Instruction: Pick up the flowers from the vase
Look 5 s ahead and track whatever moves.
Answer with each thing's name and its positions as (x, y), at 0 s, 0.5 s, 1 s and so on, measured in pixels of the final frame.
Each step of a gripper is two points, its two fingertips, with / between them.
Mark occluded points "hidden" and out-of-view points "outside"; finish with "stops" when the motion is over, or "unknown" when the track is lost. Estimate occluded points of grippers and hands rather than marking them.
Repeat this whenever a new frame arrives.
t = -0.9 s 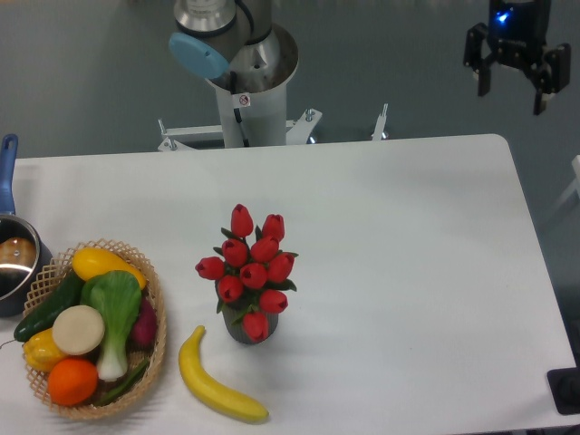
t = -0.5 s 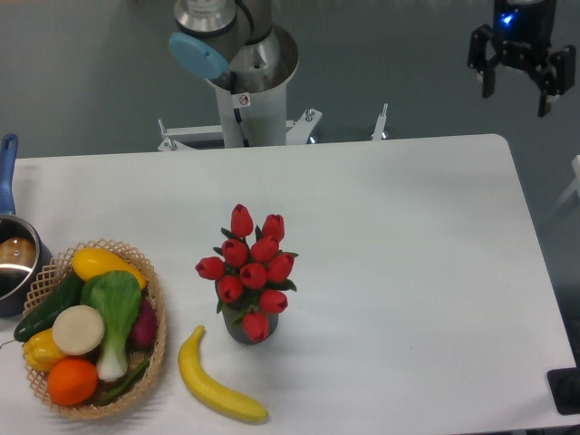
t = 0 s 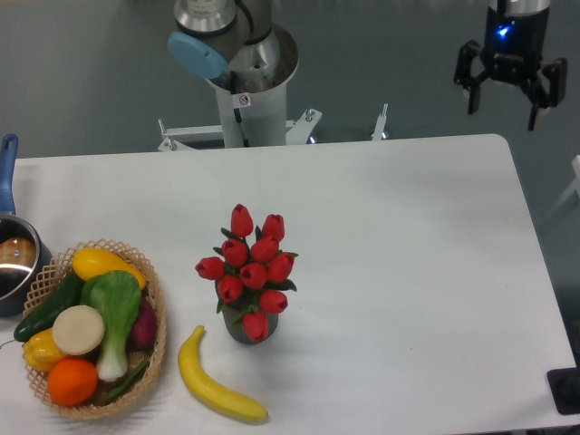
gripper: (529, 126)/(473, 112) (508, 149)/(449, 137) (485, 190)/(423, 176) (439, 227)/(380, 207) (367, 246)/(314, 215) (330, 255)/(283, 221) (299, 266)/(258, 229) (278, 278)/(240, 239) (277, 293)/(240, 252) (269, 308)/(234, 266) (267, 310)/(232, 267)

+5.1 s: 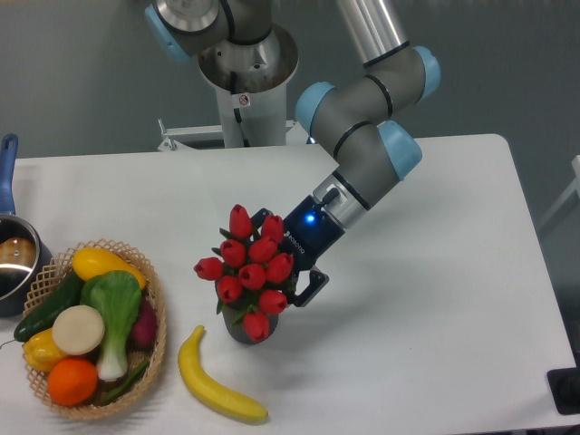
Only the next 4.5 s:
red tulip bouquet: (249, 272) (249, 273) (246, 270) (242, 256) (245, 234) (247, 212) (254, 181) (303, 162) (395, 160) (456, 158)
gripper: (266, 310)/(232, 267) (254, 304)/(233, 277) (252, 299)/(235, 279) (244, 288)/(227, 267) (235, 268)/(217, 246) (242, 259)/(222, 237) (258, 236)/(234, 214) (252, 202)/(225, 178) (358, 198)/(325, 182) (475, 210)/(440, 201)

